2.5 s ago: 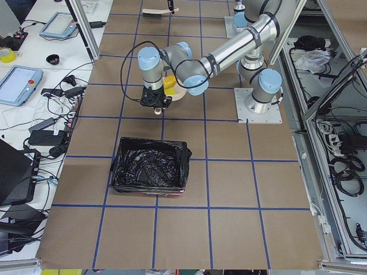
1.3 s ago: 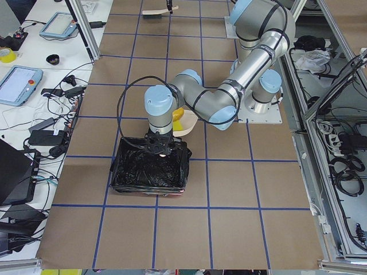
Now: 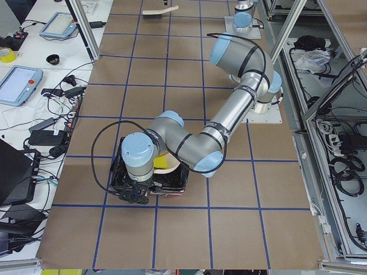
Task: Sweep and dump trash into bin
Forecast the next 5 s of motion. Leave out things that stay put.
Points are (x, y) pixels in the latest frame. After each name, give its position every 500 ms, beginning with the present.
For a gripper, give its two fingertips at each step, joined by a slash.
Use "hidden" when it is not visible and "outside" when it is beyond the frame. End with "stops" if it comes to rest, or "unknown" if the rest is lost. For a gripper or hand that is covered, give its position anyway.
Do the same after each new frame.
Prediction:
beige dustpan: (155, 164) (154, 173) (153, 176) (150, 177) (147, 179) (145, 180) (142, 181) (138, 180) (134, 178) (131, 175) (139, 169)
yellow sponge piece: (160, 162) (160, 172) (159, 177) (156, 180) (152, 182) (149, 182) (146, 183) (143, 180) (141, 174) (139, 170) (141, 175)
orange-brown bread roll: (161, 151) hidden hidden hidden hidden hidden (153, 171) (156, 168) (162, 162) (167, 157) (167, 157)
robot's left gripper: (149, 193)/(140, 191) (148, 203)/(140, 201) (146, 208)/(138, 206) (143, 211)/(134, 209) (139, 214)/(130, 212) (137, 215)/(129, 212) (131, 218)/(122, 215) (121, 209)/(112, 206) (119, 209)/(110, 206) (115, 205)/(106, 202) (115, 203)/(106, 199)
robot's right gripper: (166, 6)/outside (166, 0)/outside outside outside outside outside outside outside stops

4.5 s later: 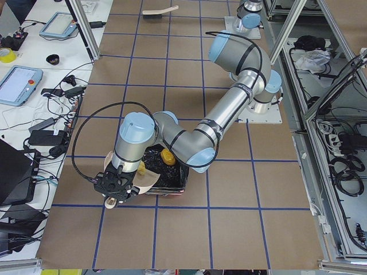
beige dustpan: (131, 176) (139, 169) (147, 162) (155, 139) (157, 117) (148, 98) (139, 94) (135, 91) (136, 90) (137, 90) (142, 87)
yellow sponge piece: (139, 170) (141, 175) (143, 180) stops
robot's left gripper: (115, 205)/(106, 202) (114, 203)/(105, 200) (127, 186)/(118, 183) (137, 165)/(129, 162) (136, 138)/(129, 135) (128, 116)/(122, 113) (122, 110)/(116, 107) (117, 115)/(111, 114) (121, 113)/(115, 113) (129, 108)/(123, 108) (137, 104)/(132, 105)

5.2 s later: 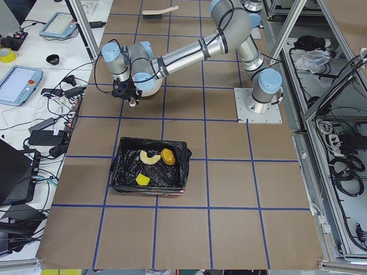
robot's left gripper: (138, 104)/(132, 104) (135, 106)/(129, 106) (138, 106)/(132, 106) (143, 105)/(137, 105) (141, 106)/(136, 106) (141, 107)/(135, 107) (142, 107)/(136, 107) (144, 106)/(138, 106) (147, 105)/(132, 105) (146, 103)/(130, 102) (148, 98)/(131, 97)

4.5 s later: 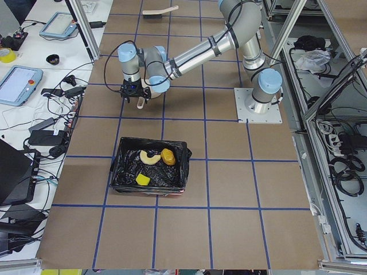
robot's left gripper: (146, 103)/(130, 103) (147, 99)/(131, 98) (152, 93)/(135, 92) (163, 87)/(145, 86) (174, 74)/(158, 70) (175, 59)/(164, 52) (173, 49)/(168, 40) (173, 44)/(171, 33) (173, 45)/(174, 35) (174, 48)/(175, 38) (175, 47)/(177, 37)

